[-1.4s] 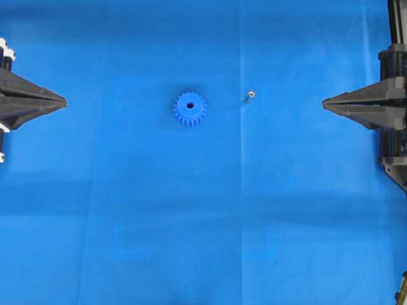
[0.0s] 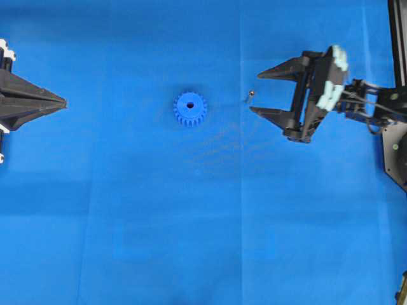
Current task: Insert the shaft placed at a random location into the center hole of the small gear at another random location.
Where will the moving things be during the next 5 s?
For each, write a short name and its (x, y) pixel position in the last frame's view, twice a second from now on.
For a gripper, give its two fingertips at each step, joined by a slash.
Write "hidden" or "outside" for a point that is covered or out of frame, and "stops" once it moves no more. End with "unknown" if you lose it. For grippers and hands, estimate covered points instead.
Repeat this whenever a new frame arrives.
small metal shaft: (251, 96) (251, 96) (251, 95) (254, 91) (248, 88) (214, 90) (192, 92) (190, 97) (190, 101) (190, 103) (190, 104)
robot's right gripper: (251, 104)/(261, 73) (244, 106)/(255, 79) (248, 93)/(249, 90) (250, 88)/(251, 85) (251, 85)/(252, 82) (208, 88)/(210, 85) (184, 90)/(185, 87) (184, 94)/(185, 90) (184, 98)/(186, 95) (184, 102)/(185, 99) (184, 102)/(185, 99)

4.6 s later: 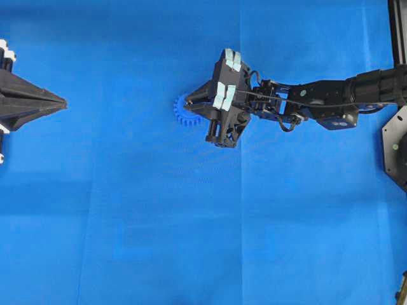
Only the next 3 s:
robot's right gripper: (184, 102)/(185, 99) (183, 103)/(185, 98) (177, 113)/(188, 81) (182, 101)/(193, 65) (194, 104)/(205, 68) (229, 107)/(238, 71) (235, 106)/(244, 69)

